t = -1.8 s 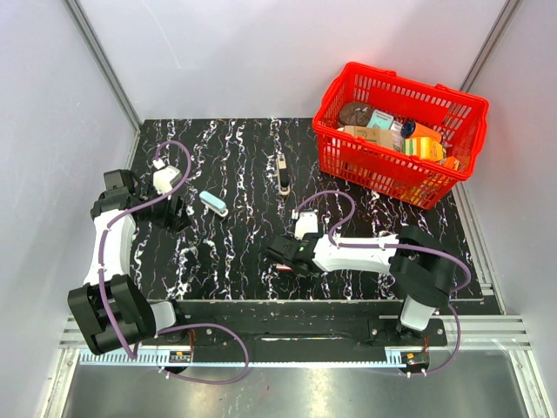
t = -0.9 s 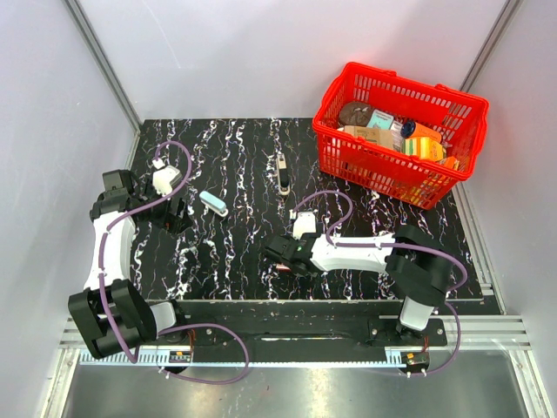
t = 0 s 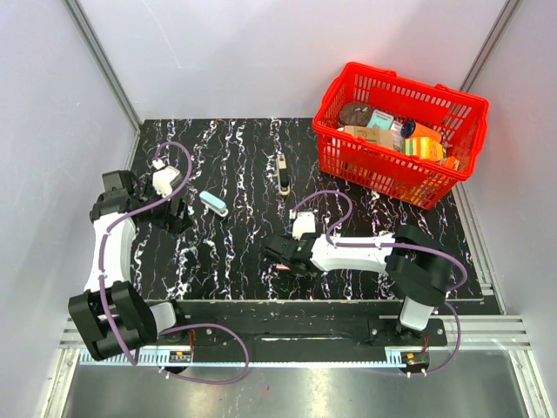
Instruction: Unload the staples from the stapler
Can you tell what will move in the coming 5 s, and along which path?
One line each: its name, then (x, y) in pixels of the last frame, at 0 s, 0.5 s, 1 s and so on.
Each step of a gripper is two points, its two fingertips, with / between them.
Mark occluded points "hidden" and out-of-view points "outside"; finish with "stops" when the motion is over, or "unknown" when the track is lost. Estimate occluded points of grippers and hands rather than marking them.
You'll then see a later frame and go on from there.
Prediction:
left gripper: (177, 234)/(192, 225) (177, 235)/(193, 226) (177, 235)/(193, 226) (177, 235)/(193, 226) (177, 235)/(193, 226) (177, 235)/(193, 226) (177, 235)/(193, 226) (177, 238)/(193, 228) (183, 249)/(195, 240) (191, 255)/(202, 247) (191, 251)/(199, 246)
right gripper: (293, 271)/(295, 266) (302, 270)/(304, 265) (307, 275)/(309, 270) (303, 276)/(306, 271) (302, 278)/(305, 272) (305, 277)/(308, 272) (303, 274)/(306, 269) (302, 267)/(304, 262) (301, 250)/(305, 247) (304, 242)/(307, 240) (304, 240)/(307, 238)

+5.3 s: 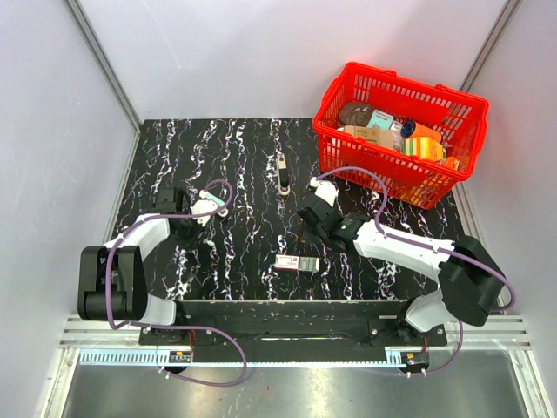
left gripper: (191, 250)/(197, 246) (191, 250)/(197, 247) (201, 232)/(206, 229) (237, 184)/(237, 181) (247, 183)/(247, 180) (252, 183)/(252, 179) stops
right gripper: (304, 240)/(307, 238) (304, 240)/(307, 237) (300, 230)/(302, 227) (282, 201)/(281, 196) (265, 195)/(265, 191) (252, 192)/(252, 188) stops

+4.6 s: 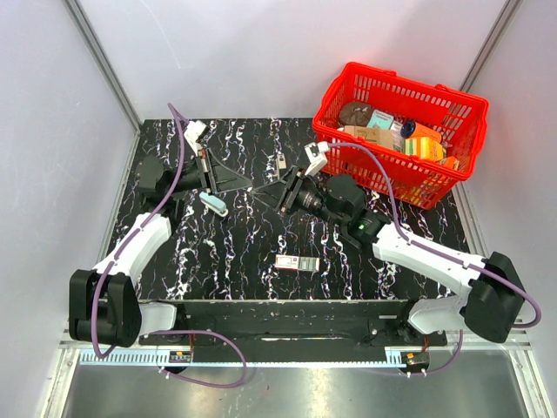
left gripper: (252, 185)/(252, 182) (252, 185)/(252, 181) (252, 185)/(252, 181) (257, 202)/(265, 197) (267, 229)/(278, 223) (273, 249)/(282, 243) (273, 257)/(282, 252) (266, 241)/(276, 236) (255, 219)/(266, 215) (247, 209)/(260, 206) (246, 210)/(259, 206)
right gripper: (252, 195)/(252, 190) (248, 193)/(248, 189) (247, 192)/(247, 189) (277, 218)/(277, 215) (314, 250)/(314, 245) (333, 266)/(333, 260) (331, 266)/(332, 261) (320, 261)/(323, 258) (311, 259)/(316, 257) (307, 263)/(312, 262) (305, 264)/(309, 263)

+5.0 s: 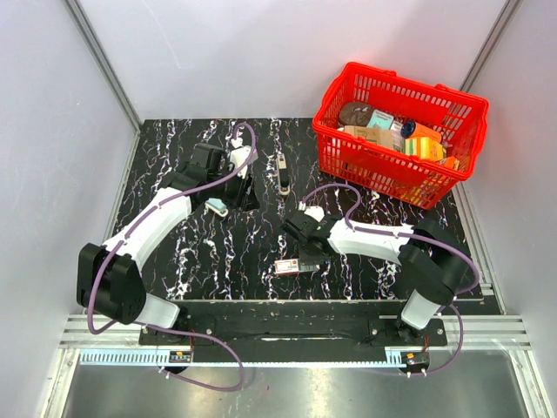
red and white staple box: (297, 266) (297, 266) (297, 266) (297, 266) (297, 266) (297, 266) (292, 267) (286, 268) (280, 269) stops
left gripper: (246, 210)/(259, 206) (246, 211)/(259, 207) (246, 210)/(259, 206) (246, 210)/(259, 206) (244, 219)/(258, 215) (251, 249)/(263, 245) (256, 264)/(269, 258) (258, 269)/(271, 262) (259, 273)/(272, 265) (258, 272)/(270, 264) (248, 264)/(260, 259)
right gripper: (305, 264)/(309, 263) (303, 266)/(307, 265) (302, 265)/(306, 264) (304, 262)/(308, 261) (308, 261)/(313, 259) (318, 262)/(322, 258) (314, 264)/(317, 259) (305, 267)/(309, 260) (296, 269)/(301, 262) (292, 266)/(298, 259) (298, 266)/(302, 259)

